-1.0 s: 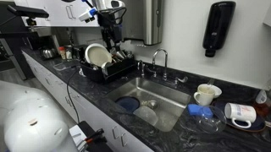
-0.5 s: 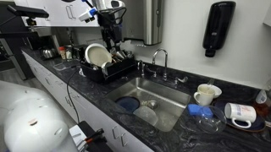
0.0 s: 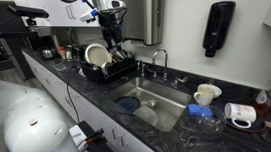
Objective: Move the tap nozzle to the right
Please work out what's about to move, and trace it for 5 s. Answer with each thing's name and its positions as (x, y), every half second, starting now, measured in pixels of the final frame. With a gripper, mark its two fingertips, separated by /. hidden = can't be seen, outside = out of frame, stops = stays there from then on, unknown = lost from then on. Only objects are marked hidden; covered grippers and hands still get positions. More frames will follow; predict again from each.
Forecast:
chrome gooseneck tap nozzle: (161, 60) (161, 60) (161, 60) (161, 60) (161, 60) (161, 60) (161, 60) (161, 60) (161, 60) (162, 60) (168, 61)
gripper: (120, 50)/(112, 49) (124, 53)/(116, 50) (132, 57)/(125, 54) (133, 59)/(125, 55) (141, 56)/(133, 54) (148, 58)/(140, 56) (156, 58)/(148, 56) (163, 61)/(155, 59) (166, 59)/(158, 58) (168, 58)/(159, 57) (179, 61)/(170, 60)

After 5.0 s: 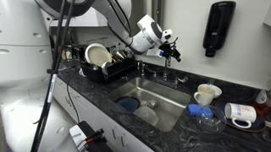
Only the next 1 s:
gripper: (179, 61)/(170, 60) (183, 64)/(174, 62) (175, 72)/(165, 68)

